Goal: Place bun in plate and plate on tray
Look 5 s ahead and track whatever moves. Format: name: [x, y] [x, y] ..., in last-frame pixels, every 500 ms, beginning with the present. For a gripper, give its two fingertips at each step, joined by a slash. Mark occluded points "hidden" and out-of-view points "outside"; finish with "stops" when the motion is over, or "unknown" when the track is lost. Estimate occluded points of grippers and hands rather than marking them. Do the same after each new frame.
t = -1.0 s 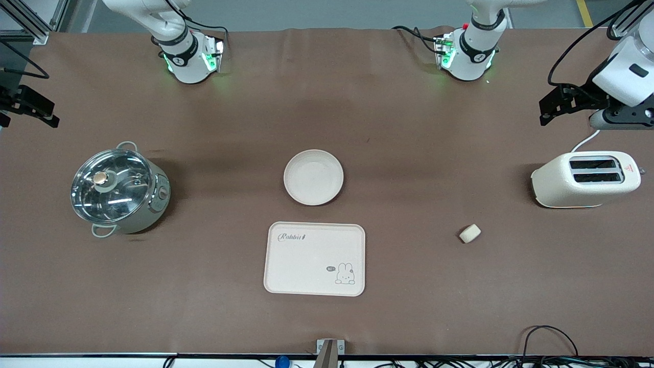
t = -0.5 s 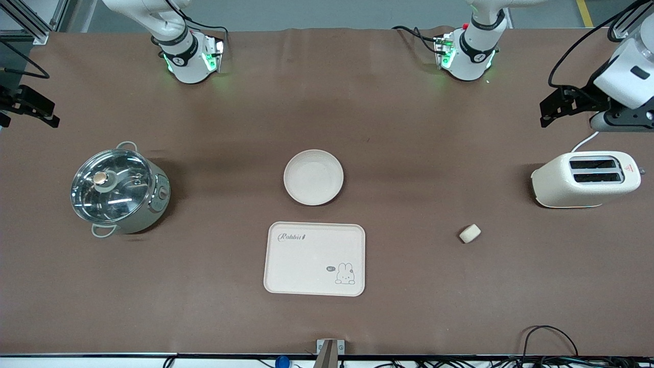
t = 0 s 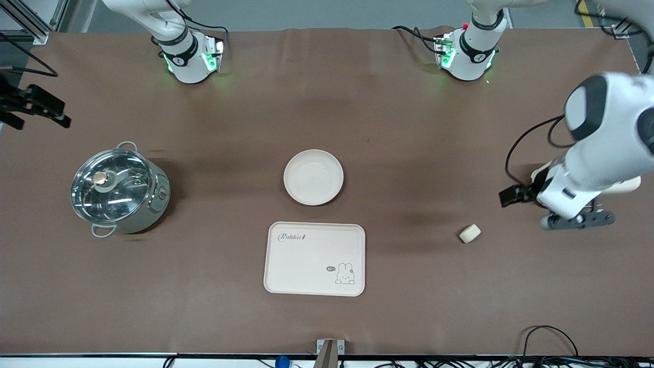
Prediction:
small white bun: [470, 234] [470, 234] [470, 234] [463, 233] [447, 230] hidden hidden hidden [311, 200] [313, 205] [311, 229]
round cream plate: [314, 177] [314, 177] [314, 177] [314, 177] [314, 177] [314, 177] [314, 177] [314, 179] [315, 184] [317, 189] [316, 213]
robot's left gripper: [504, 202]/[540, 199] [474, 234]/[501, 225] [462, 239]/[483, 231] [466, 236]/[473, 233] [420, 223]/[422, 222] [349, 187]/[351, 186] [319, 172]/[321, 171] [305, 177]/[321, 166] [305, 184]/[328, 168] [402, 210]/[431, 192] [509, 179]/[551, 167]
robot's right gripper: [25, 126]/[67, 125] [155, 175]/[186, 171] [224, 183]/[247, 184] [269, 181]/[291, 182] [268, 180]/[289, 181] [273, 179]/[288, 180] [280, 179]/[290, 179] [285, 179]/[288, 179] [286, 179]/[287, 179] [283, 186]/[284, 186] [291, 219]/[292, 219]

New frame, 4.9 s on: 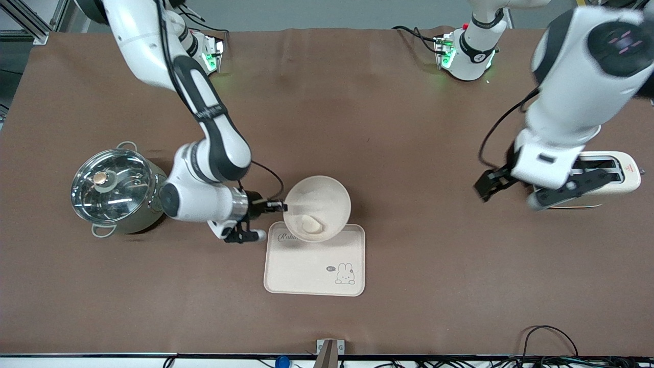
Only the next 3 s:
small white bun: [312, 224] [308, 241] [303, 259] [301, 267] stops
round cream plate: [317, 209] [315, 226] [313, 243] [313, 251] stops
robot's left gripper: [486, 196]/[524, 183] [547, 145]/[592, 139] [527, 112]/[570, 109] stops
robot's right gripper: [285, 209]/[286, 209] [291, 238]/[292, 238] [282, 244]/[283, 244] [278, 245]/[293, 249] [267, 230]/[292, 235] [210, 199]/[238, 202] [108, 144]/[141, 150]

